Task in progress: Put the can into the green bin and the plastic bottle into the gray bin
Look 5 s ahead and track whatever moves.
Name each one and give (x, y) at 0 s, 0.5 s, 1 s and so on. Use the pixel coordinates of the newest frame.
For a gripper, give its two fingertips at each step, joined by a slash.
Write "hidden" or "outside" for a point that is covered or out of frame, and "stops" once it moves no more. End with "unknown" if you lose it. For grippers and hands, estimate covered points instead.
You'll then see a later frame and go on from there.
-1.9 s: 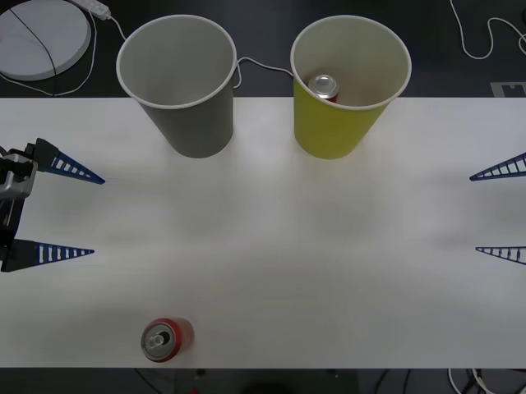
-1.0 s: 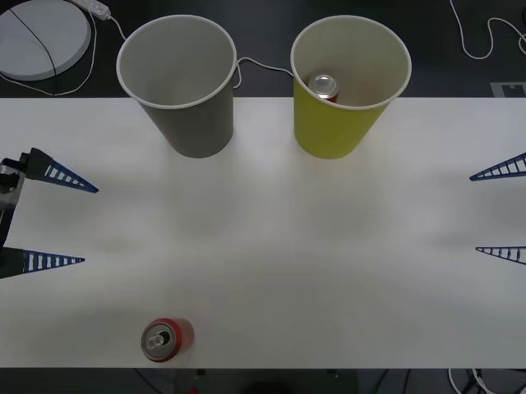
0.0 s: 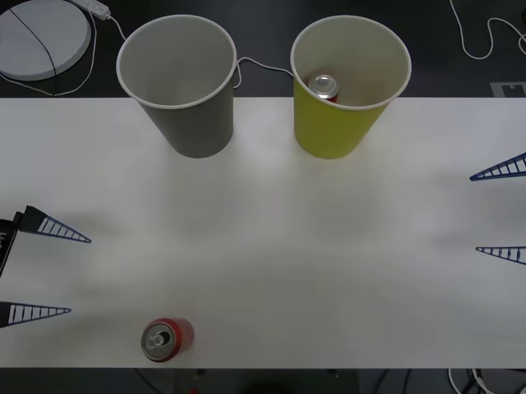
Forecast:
red soda can: (165, 339) (165, 339) (165, 339) (165, 339) (165, 339) (165, 339) (165, 339) (169, 334) (169, 322) (155, 298) (131, 265)
left gripper: (91, 241)/(71, 310) (96, 262)/(76, 332) (105, 278)/(87, 348) (121, 286)/(108, 355) (140, 295)/(130, 362) (161, 299)/(154, 365) (181, 300)/(177, 365) (191, 307)/(189, 355) (187, 304)/(187, 337) (169, 280)/(173, 315) (141, 246)/(147, 284)

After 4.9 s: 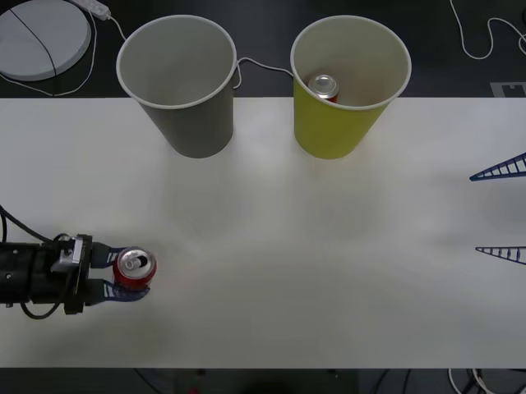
red soda can: (134, 269) (110, 238) (89, 213) (87, 191) (117, 151) (155, 106) (213, 68) (282, 32) (325, 14) (360, 5) (371, 6)
left gripper: (144, 250)/(150, 289) (121, 217)/(128, 254) (101, 190)/(111, 227) (103, 166)/(113, 207) (136, 129)/(145, 170) (176, 88)/(183, 130) (229, 50)/(239, 91) (290, 15)/(305, 52) (333, 1)/(352, 29) (368, 0)/(388, 22) (373, 0)/(399, 21)

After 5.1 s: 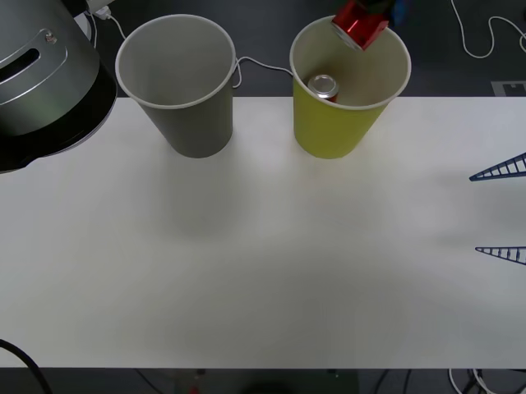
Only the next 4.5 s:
red soda can: (373, 6) (362, 48) (351, 91) (345, 113) stops
left gripper: (374, 0)/(402, 21) (335, 0)/(356, 18) (296, 0)/(311, 14) (234, 0)/(246, 20) (147, 4)/(156, 46) (86, 45)/(95, 101) (71, 90)/(73, 163) (87, 126)/(85, 198) (102, 162)/(97, 233) (110, 181)/(104, 252)

